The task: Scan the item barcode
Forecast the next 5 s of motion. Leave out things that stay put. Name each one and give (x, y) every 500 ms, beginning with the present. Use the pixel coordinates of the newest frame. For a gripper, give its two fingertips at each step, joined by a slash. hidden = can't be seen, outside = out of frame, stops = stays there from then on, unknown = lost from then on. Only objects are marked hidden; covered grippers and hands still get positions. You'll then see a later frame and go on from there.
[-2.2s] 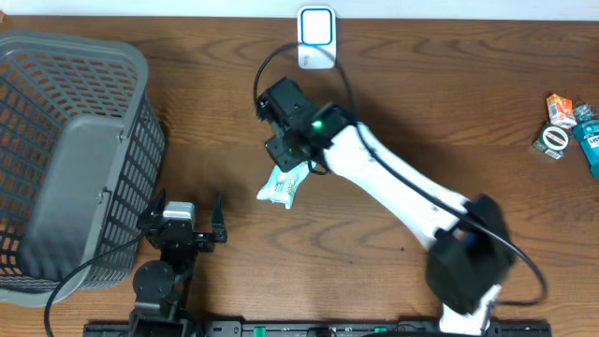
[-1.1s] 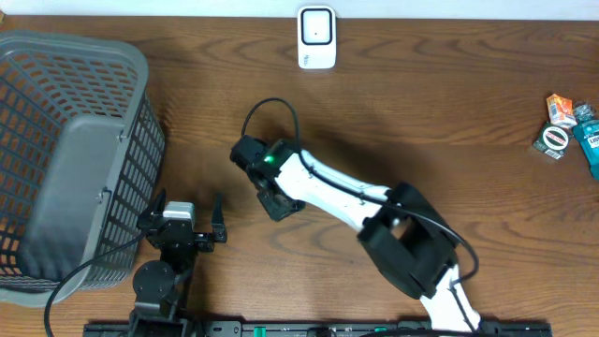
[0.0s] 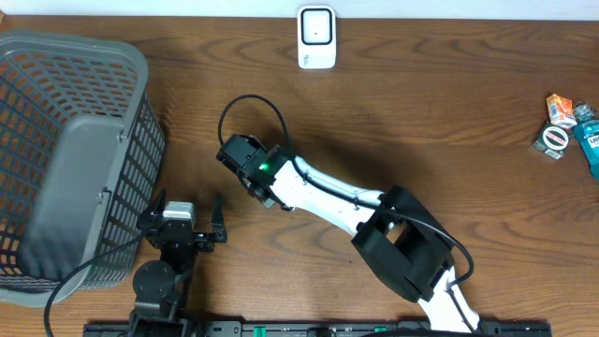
light teal packet: hidden (276, 174) (271, 176) (278, 174) (290, 171) (295, 170) (296, 170) (299, 181) (301, 190) (296, 196) (303, 188)
robot's right gripper: (272, 184)/(286, 170) (270, 189)/(286, 172) (267, 191)/(287, 171) (284, 188)/(295, 177) (298, 186)/(319, 171) (297, 188)/(316, 173) (315, 183)/(315, 183) (305, 178)/(305, 178) (303, 204)/(303, 204) (297, 205)/(297, 205) (304, 205)/(304, 205)

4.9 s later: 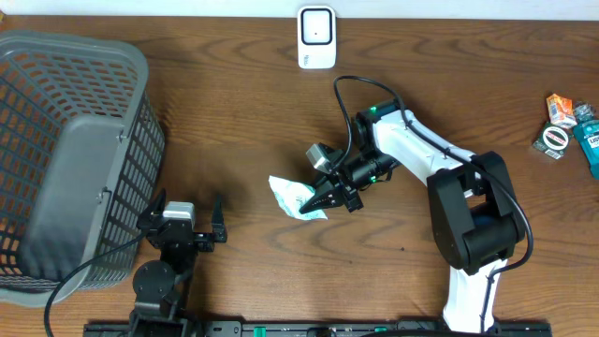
light teal packet: (297, 198) (329, 148) (349, 98) hidden hidden (389, 54) (491, 90) (528, 103) stops
robot's right gripper: (300, 208)/(300, 207) (327, 156)/(327, 156) (360, 100)/(360, 100) (355, 51)/(355, 51) (338, 38)/(338, 38) (377, 67)/(377, 67) (502, 96)/(502, 96) (512, 103)/(557, 109) (561, 10)/outside outside (586, 309)/outside

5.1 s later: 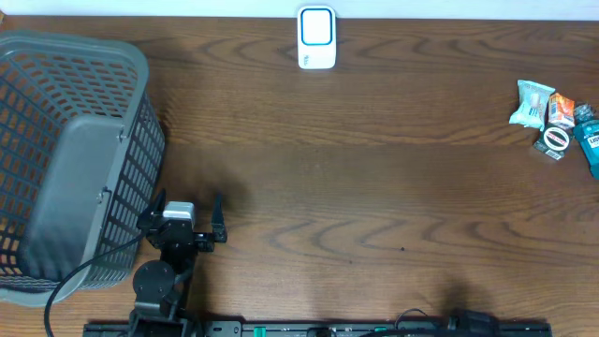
robot's right gripper: (580, 326)/outside (528, 277)/outside (473, 185)/(532, 185) (446, 181)/(495, 182) (437, 189)/(483, 192) (437, 188)/(483, 192) (437, 188)/(483, 192) (437, 188)/(483, 192) (437, 188)/(483, 192) (439, 188)/(486, 193) (436, 192)/(489, 191)

